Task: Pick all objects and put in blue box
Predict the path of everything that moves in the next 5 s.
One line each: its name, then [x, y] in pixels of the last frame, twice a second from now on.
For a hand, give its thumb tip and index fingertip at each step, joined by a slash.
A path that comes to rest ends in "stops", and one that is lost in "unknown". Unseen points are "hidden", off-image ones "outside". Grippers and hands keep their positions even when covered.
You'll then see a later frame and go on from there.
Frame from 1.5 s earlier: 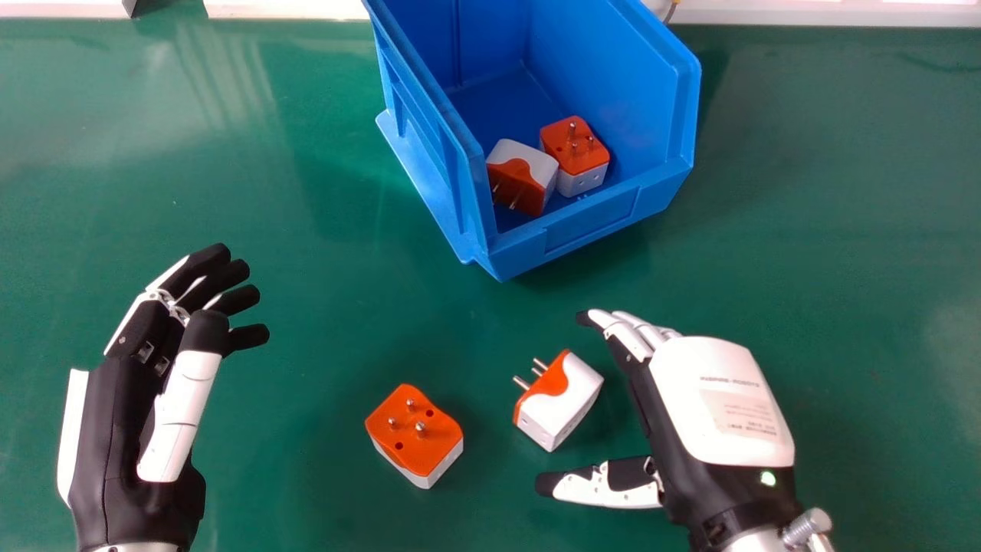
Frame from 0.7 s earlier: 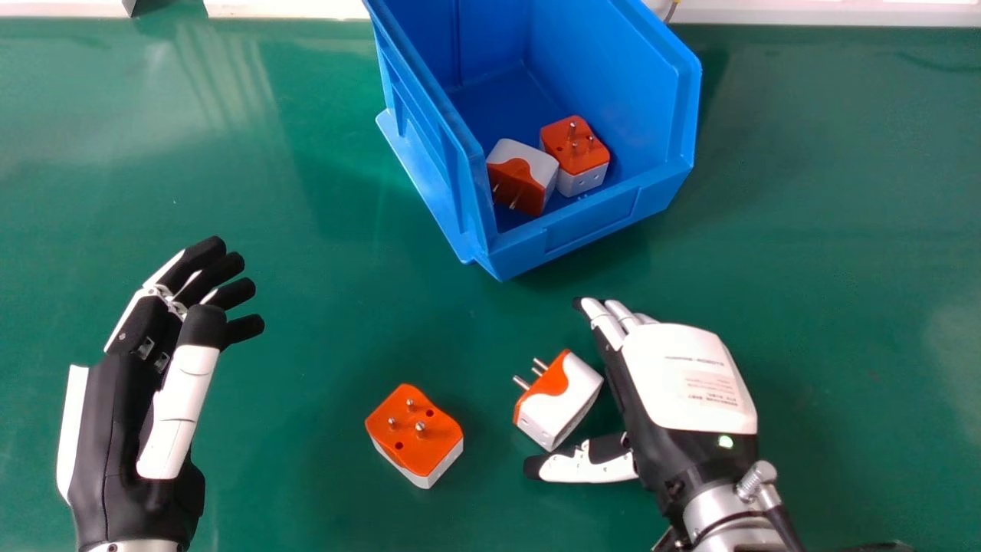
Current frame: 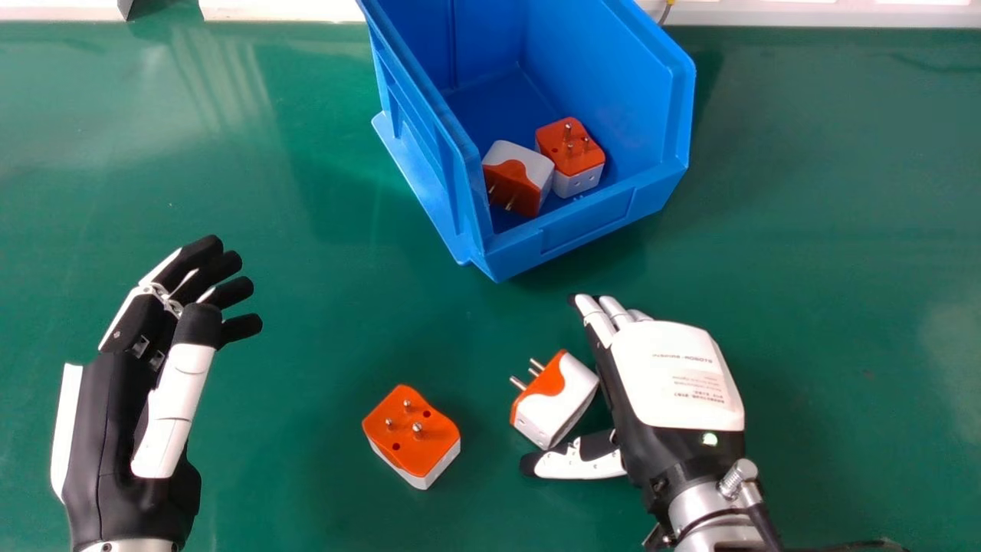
right robot hand: [524, 465]/[573, 301] [528, 465]/[574, 309] [531, 466]/[574, 318] [534, 467]/[575, 326] [537, 467]/[571, 335] [545, 461]/[578, 349] [550, 457]/[581, 355] [549, 458]/[575, 357] [549, 458]/[572, 357] [549, 458]/[571, 357] [559, 458]/[580, 354]

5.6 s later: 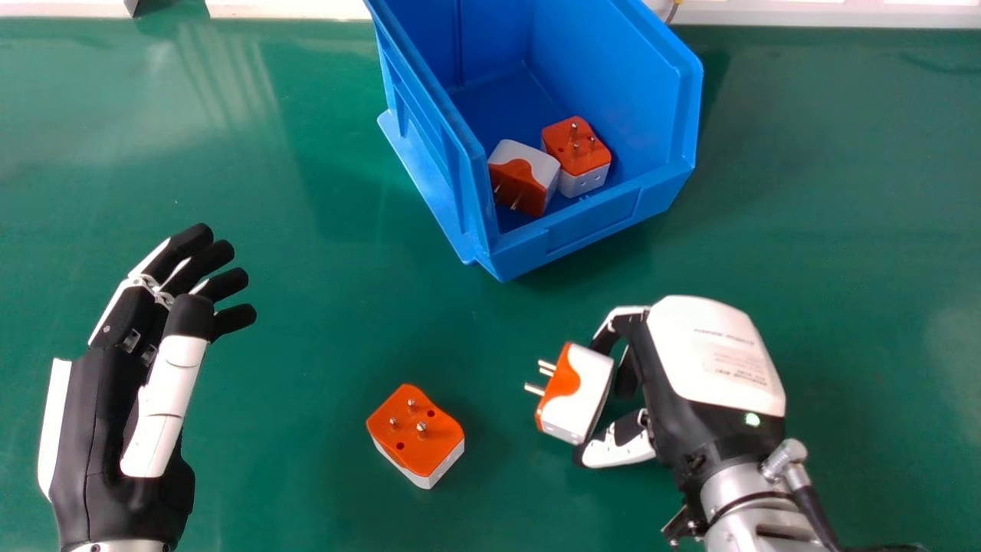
orange and white plug adapter: [573, 393] [595, 366] [605, 280] [615, 193] [614, 111] [566, 47] [537, 53] [528, 71] [534, 77] [529, 74] [522, 71]
left robot hand: [193, 302]/[204, 232] [193, 294]/[205, 228] [193, 286]/[206, 221] [193, 277]/[206, 214] [194, 269]/[207, 207] [196, 262]/[210, 201] [195, 257]/[208, 197] [194, 254]/[207, 195] [194, 251]/[208, 195] [196, 247]/[209, 192] [197, 241]/[207, 188]
right robot hand: [579, 457]/[599, 348] [596, 435]/[622, 320] [606, 352]/[635, 231] [616, 268]/[647, 141] [616, 186]/[650, 60] [579, 114]/[612, 14] [559, 113]/[570, 13] [552, 126]/[550, 24] [557, 132]/[558, 29] [537, 129]/[551, 17] [514, 122]/[543, 0]

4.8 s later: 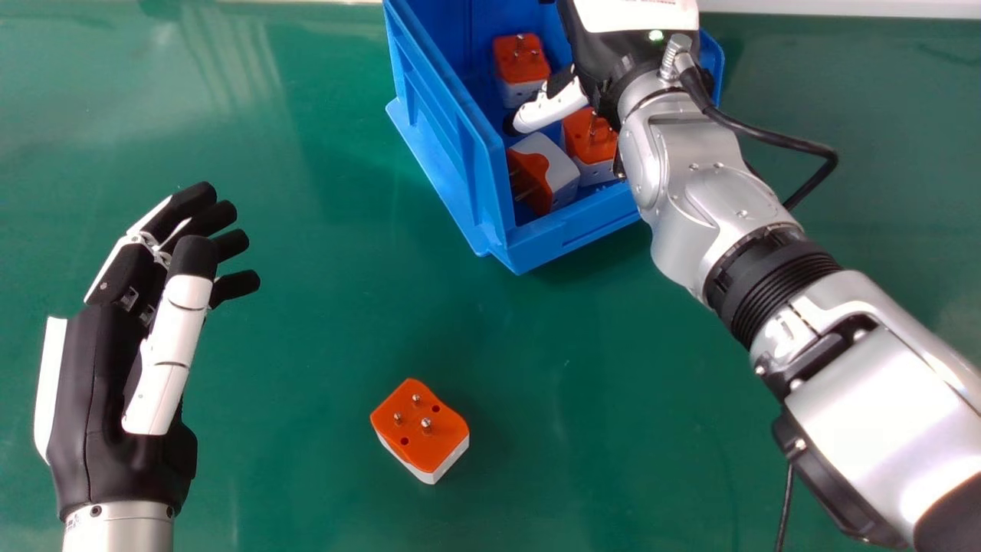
left robot hand: [196, 244]/[207, 190] [197, 237]/[208, 184] [199, 231]/[209, 178] [198, 220]/[208, 166] [198, 216]/[208, 163] [199, 213]/[209, 163] [193, 212]/[198, 163] [194, 207]/[207, 166] [202, 201]/[214, 162] [194, 198]/[202, 155] [184, 198]/[188, 148]
right robot hand: [510, 126]/[540, 0] [519, 116]/[548, 0] [527, 106]/[557, 0] [539, 114]/[571, 0] [563, 183]/[595, 15] [565, 316]/[595, 108] [534, 468]/[528, 280] [486, 541]/[439, 390] [457, 542]/[381, 392] [460, 512]/[355, 356] [466, 503]/[347, 354]

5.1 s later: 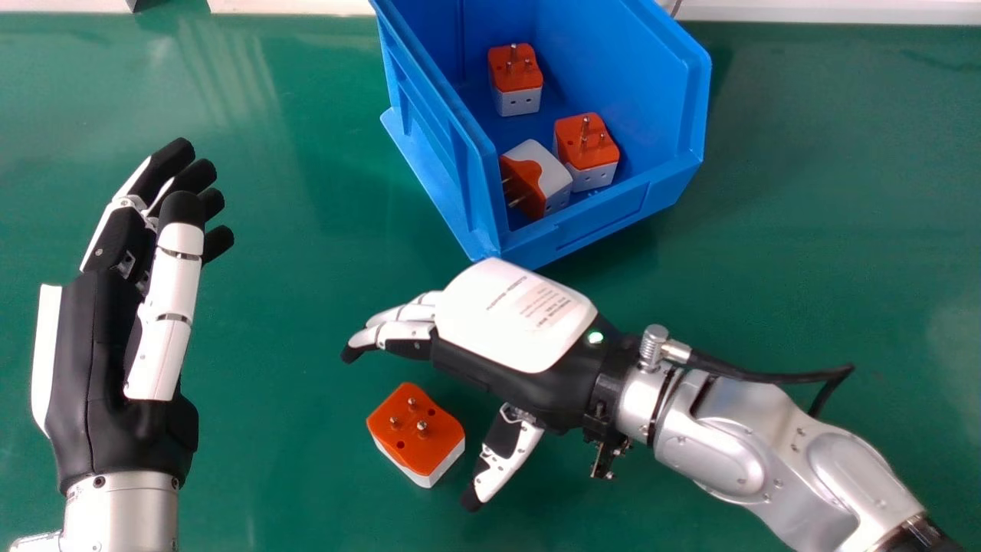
left robot hand: [182, 198]/[186, 147] [183, 197]/[186, 146] [185, 195]/[189, 145] [190, 193]/[198, 147] [193, 194]/[203, 151] [192, 195]/[203, 151] [191, 195]/[200, 151] [191, 194]/[202, 150] [194, 191]/[208, 149] stops
right robot hand: [468, 503]/[346, 356] [484, 504]/[365, 376] [495, 497]/[380, 386] [487, 474]/[380, 362] [484, 469]/[380, 358] [483, 470]/[378, 360] [481, 470]/[373, 363] [479, 472]/[369, 367] [477, 473]/[364, 372] [475, 475]/[359, 377] [473, 479]/[352, 388]

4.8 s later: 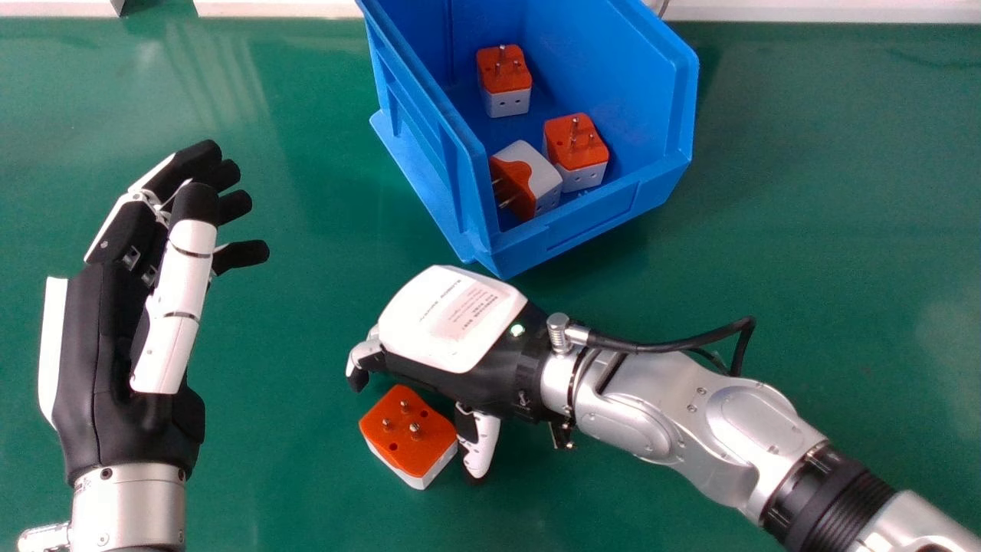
orange and white plug adapter: [409, 437] [409, 437] [409, 437] [405, 441] [402, 443] [397, 453] [392, 500] [395, 499] stops
right robot hand: [474, 478]/[357, 383] [472, 480]/[343, 396] [469, 481]/[342, 408] [461, 478]/[359, 407] [457, 477]/[367, 405] [453, 475]/[373, 400] [455, 475]/[391, 406] [472, 480]/[401, 409] [488, 486]/[410, 413] [495, 498]/[408, 418] [486, 521]/[389, 423]

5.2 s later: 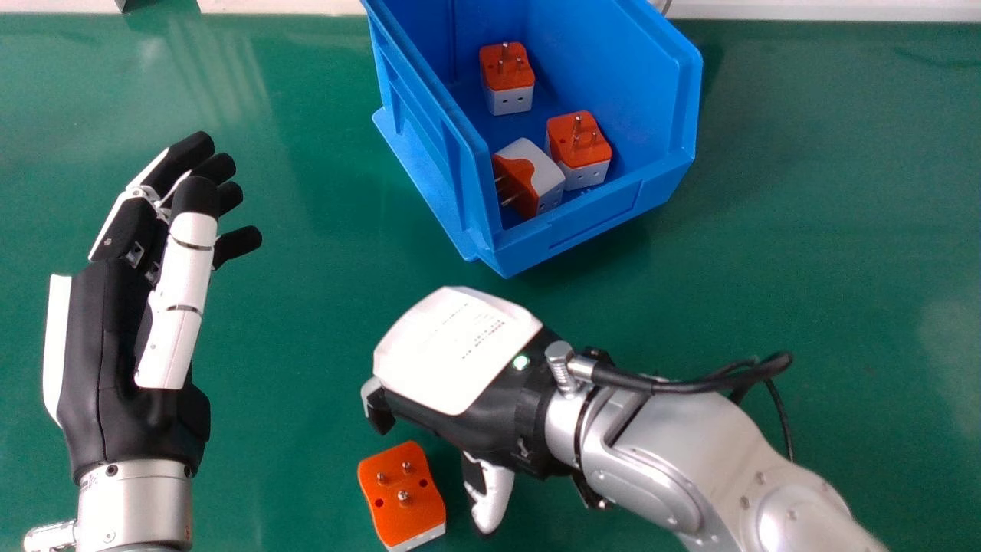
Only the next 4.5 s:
orange and white plug adapter: [402, 497] [402, 497] [402, 497] [402, 497] [400, 495] [396, 492] [392, 489] [393, 490] [395, 485] [395, 467]
left robot hand: [196, 182]/[205, 141] [193, 184]/[203, 143] [191, 180]/[206, 141] [185, 174]/[202, 133] [183, 166]/[200, 123] [186, 162]/[203, 119] stops
right robot hand: [483, 531]/[382, 425] [446, 550]/[370, 403] [406, 550]/[353, 373] [407, 550]/[365, 393] [412, 550]/[376, 420] [410, 550]/[378, 424] [413, 549]/[380, 430] [430, 543]/[379, 437] [440, 534]/[380, 433] [439, 516]/[379, 411]

